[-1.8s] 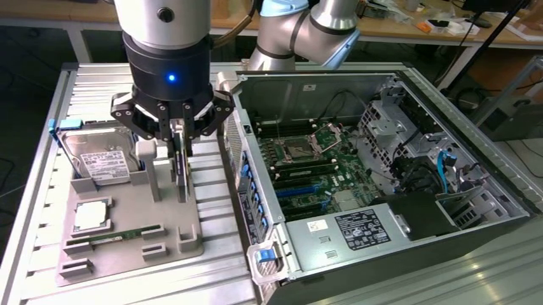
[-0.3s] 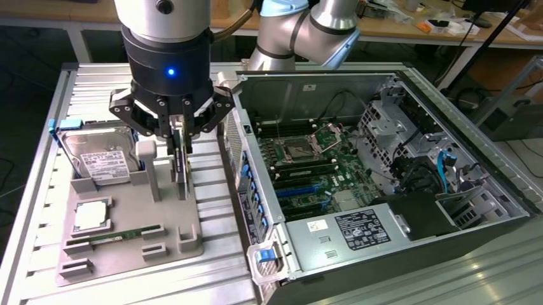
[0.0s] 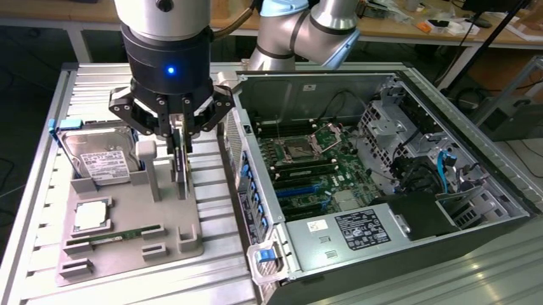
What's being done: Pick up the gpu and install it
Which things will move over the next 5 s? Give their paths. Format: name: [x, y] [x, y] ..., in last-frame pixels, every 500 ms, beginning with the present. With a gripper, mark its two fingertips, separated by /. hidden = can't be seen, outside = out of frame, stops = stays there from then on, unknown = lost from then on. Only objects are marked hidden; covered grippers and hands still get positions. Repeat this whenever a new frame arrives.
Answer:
black graphics card: [180, 157] [180, 156] [180, 154] [180, 152] [180, 151] [180, 149] [180, 148] [180, 148] [181, 143] [183, 137] [186, 132]
gripper: [187, 147]/[174, 148] [187, 146]/[174, 147] [187, 145]/[173, 146] [187, 144]/[173, 145] [186, 142]/[173, 143] [186, 141]/[173, 142] [186, 139]/[173, 140] [186, 139]/[173, 140] [186, 139]/[173, 140] [186, 139]/[173, 140] [185, 126]/[171, 127]

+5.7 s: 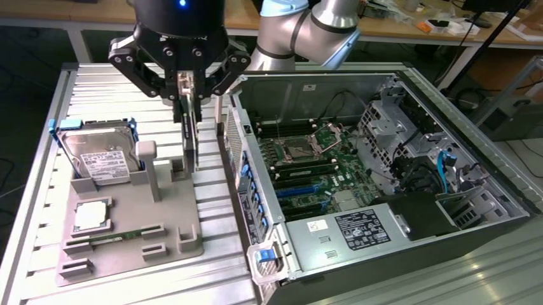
black graphics card: [188, 124] [192, 124] [196, 124] [199, 124] [203, 124] [206, 123] [210, 123] [213, 123] [219, 123] [226, 123] [231, 123]
gripper: [195, 116]/[180, 117] [198, 116]/[184, 116] [201, 116]/[187, 116] [205, 115]/[191, 116] [208, 115]/[194, 116] [211, 115]/[197, 116] [214, 115]/[200, 115] [217, 114]/[203, 115] [223, 114]/[209, 115] [229, 114]/[216, 114] [234, 113]/[220, 114]

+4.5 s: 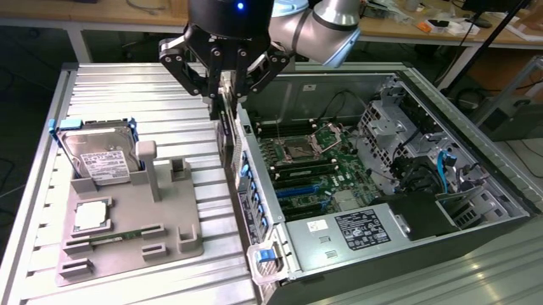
black graphics card: [226, 123] [231, 123] [236, 123] [240, 123] [243, 123] [246, 123] [249, 123] [253, 122] [257, 122] [260, 122] [264, 122]
gripper: [229, 114]/[216, 114] [234, 113]/[220, 114] [239, 113]/[226, 114] [243, 113]/[230, 113] [246, 113]/[233, 113] [249, 112]/[237, 113] [252, 112]/[240, 113] [257, 112]/[244, 112] [260, 112]/[247, 112] [263, 111]/[251, 112] [267, 111]/[255, 112]

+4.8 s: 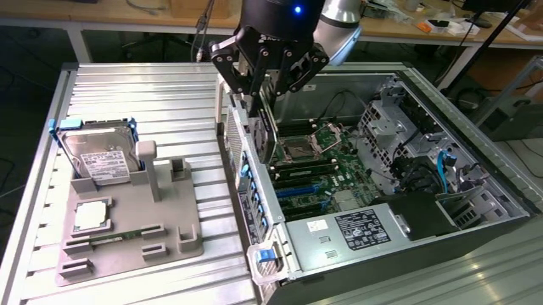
black graphics card: [262, 122] [266, 121] [269, 121] [273, 121] [276, 121] [280, 121] [284, 120] [287, 120] [290, 120] [293, 119] [295, 119]
gripper: [265, 111]/[253, 112] [269, 111]/[257, 112] [272, 111]/[260, 111] [275, 111]/[263, 111] [279, 110]/[267, 111] [282, 110]/[270, 111] [286, 110]/[274, 110] [289, 110]/[277, 110] [293, 109]/[281, 110] [295, 109]/[284, 110] [298, 109]/[287, 110]

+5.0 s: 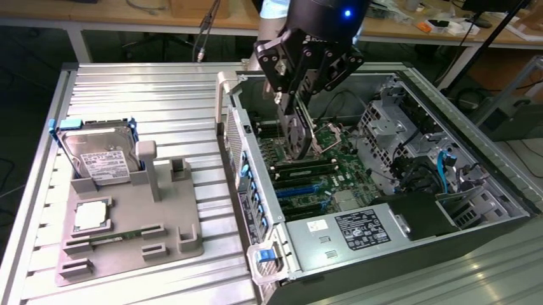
black graphics card: [295, 119] [298, 119] [300, 119] [303, 119] [305, 119] [308, 119] [311, 118] [315, 118] [319, 117] [322, 117] [325, 117]
gripper: [298, 109]/[287, 110] [300, 109]/[289, 109] [303, 109]/[291, 109] [305, 109]/[294, 109] [308, 109]/[297, 109] [310, 108]/[299, 109] [314, 108]/[303, 109] [317, 108]/[306, 108] [321, 108]/[311, 108] [324, 107]/[314, 108] [328, 107]/[317, 108]

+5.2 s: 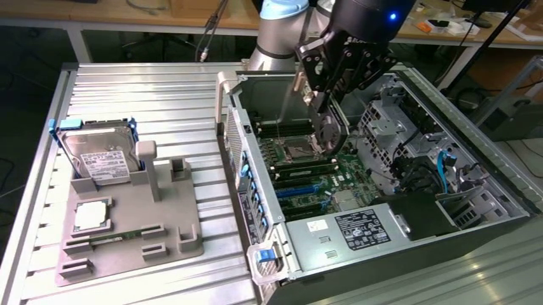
black graphics card: [327, 117] [330, 117] [332, 116] [335, 116] [339, 116] [342, 115] [345, 115] stops
gripper: [329, 107]/[319, 108] [332, 107]/[322, 107] [336, 107]/[325, 107] [339, 107]/[329, 107] [342, 106]/[332, 107] [345, 106]/[335, 107] [348, 106]/[338, 106] stops

